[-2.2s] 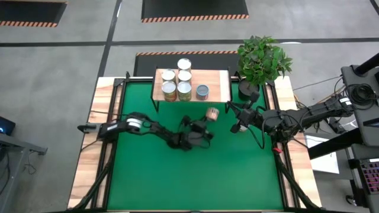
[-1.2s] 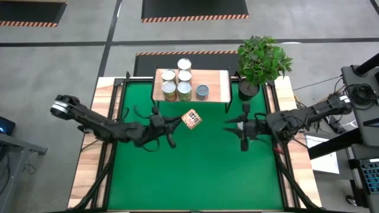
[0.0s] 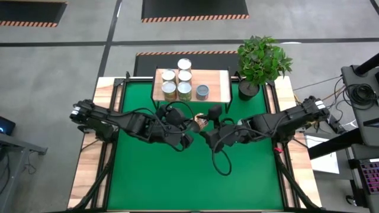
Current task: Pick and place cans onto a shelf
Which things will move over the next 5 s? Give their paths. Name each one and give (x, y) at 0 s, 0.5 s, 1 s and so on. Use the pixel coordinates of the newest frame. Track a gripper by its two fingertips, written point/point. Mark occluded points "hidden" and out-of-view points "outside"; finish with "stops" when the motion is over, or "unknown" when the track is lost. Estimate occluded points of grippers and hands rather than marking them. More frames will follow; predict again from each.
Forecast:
orange patterned can: (200, 121) (201, 121) (204, 117) (212, 106) (220, 96) (221, 94) (220, 95) (220, 95) (220, 95) hidden hidden
robot's left gripper: (190, 120)/(190, 121) (191, 121)/(191, 121) (191, 117)/(193, 121) (192, 123)/(194, 130) (187, 124)/(189, 130) (176, 110)/(179, 115) (176, 110)/(179, 116) (176, 110)/(179, 116) (177, 113)/(180, 119) (163, 110)/(166, 115) (152, 104)/(154, 108)
robot's right gripper: (199, 131)/(198, 116) (198, 129)/(196, 115) (198, 127)/(197, 115) (209, 113)/(212, 102) (215, 96)/(223, 89) (215, 96)/(224, 90) (213, 95)/(224, 89) (214, 94)/(225, 87) (212, 102)/(219, 94) (220, 94)/(220, 94) (217, 91)/(217, 91)

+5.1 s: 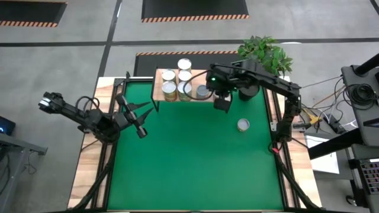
robot's right gripper: (216, 91)/(216, 91) (218, 88)/(218, 88) (216, 91)/(216, 91) (218, 88)/(218, 88) (220, 86)/(220, 86) (220, 90)/(220, 90) (216, 88)/(216, 88) (218, 92)/(218, 92) (216, 93)/(216, 93) (215, 92)/(215, 92) (216, 99)/(216, 99)

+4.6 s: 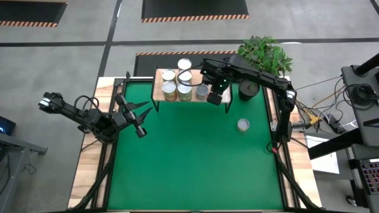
robot's right gripper: (215, 91)/(215, 91) (215, 104)/(215, 104) (234, 130)/(234, 130) (247, 131)/(247, 131) (241, 129)/(249, 123) (240, 130)/(250, 122) (217, 109)/(220, 103) (222, 96)/(222, 96) (223, 89)/(223, 89) (218, 89)/(218, 89) (220, 83)/(220, 83)

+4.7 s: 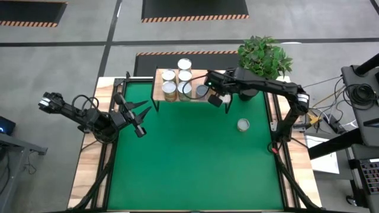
robot's right gripper: (219, 87)/(219, 87) (219, 82)/(219, 82) (212, 81)/(212, 81) (212, 79)/(212, 79) (208, 78)/(208, 78) (208, 75)/(208, 75) (214, 110)/(214, 110) (244, 129)/(244, 129) (241, 127)/(246, 123) stops

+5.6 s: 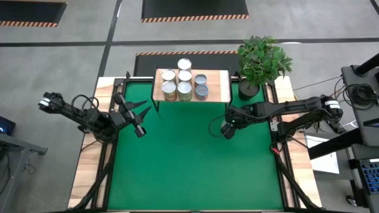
short yellowish can: (227, 125) hidden hidden (217, 93) stops
robot's left gripper: (148, 101)/(150, 105) (148, 101)/(150, 105) (148, 101)/(150, 105) (148, 101)/(150, 105) (148, 101)/(150, 105) (148, 101)/(150, 105) (148, 101)/(150, 105) (148, 101)/(150, 105) (148, 101)/(150, 105) (146, 114)/(147, 117) (142, 150)/(142, 150)
robot's right gripper: (225, 129)/(232, 123) (217, 113)/(223, 104) (218, 100)/(223, 90) (217, 98)/(221, 88) (215, 99)/(219, 88) (216, 95)/(220, 85) (215, 90)/(215, 90) (218, 92)/(218, 91) (218, 90)/(218, 90) (214, 102)/(214, 102) (229, 117)/(229, 117)

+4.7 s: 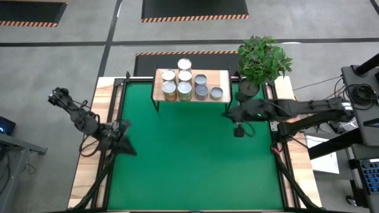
robot's left gripper: (138, 153)/(138, 153) (146, 146)/(146, 146) (145, 133)/(145, 133) (146, 135)/(146, 135) (148, 130)/(148, 130) stops
robot's right gripper: (220, 113)/(220, 113) (234, 117)/(234, 117) (241, 118)/(241, 118) (240, 121)/(240, 121) (241, 111)/(241, 111) stops

